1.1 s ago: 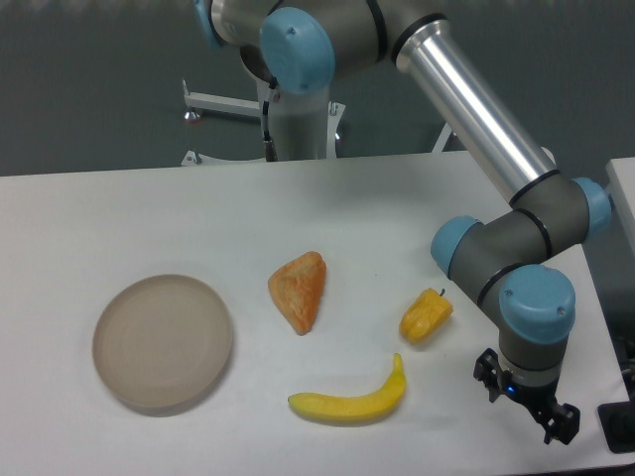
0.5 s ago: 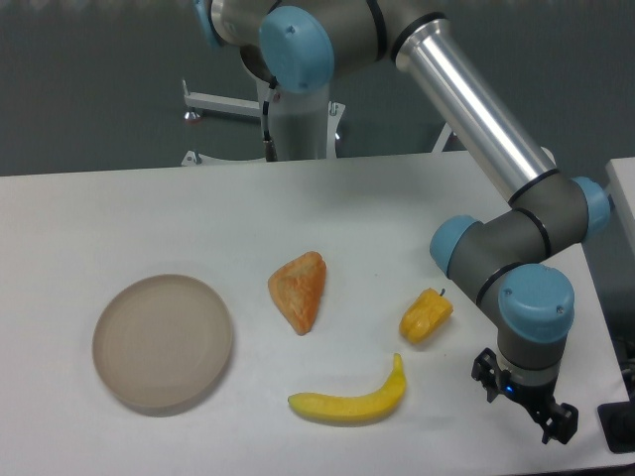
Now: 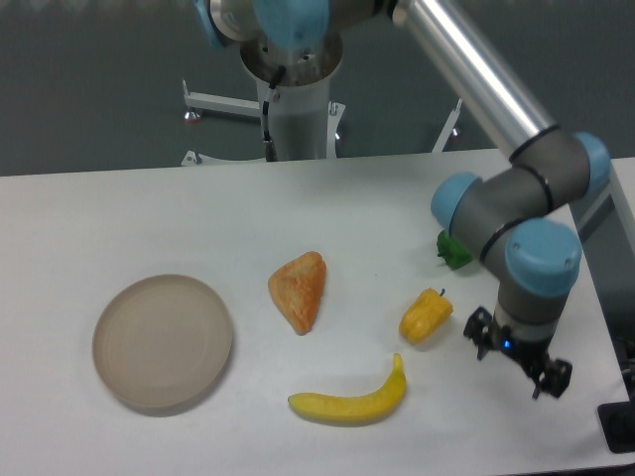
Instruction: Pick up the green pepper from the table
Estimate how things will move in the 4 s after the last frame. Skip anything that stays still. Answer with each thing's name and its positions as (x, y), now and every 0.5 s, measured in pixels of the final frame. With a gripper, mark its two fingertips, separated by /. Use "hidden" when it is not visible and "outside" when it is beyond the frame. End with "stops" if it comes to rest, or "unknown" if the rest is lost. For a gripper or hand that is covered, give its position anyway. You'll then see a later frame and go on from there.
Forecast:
green bell pepper: (463, 244) (463, 244) (463, 244) (463, 244) (463, 244) (463, 244) (467, 245) (477, 248) (511, 285)
gripper: (533, 396)/(482, 360) (536, 306)/(488, 273) (510, 263)/(473, 224) (492, 252)/(458, 214) (488, 251)/(454, 213) (482, 254)/(449, 218) (473, 249)/(450, 224) (484, 249)/(471, 235) (525, 294)/(509, 279)

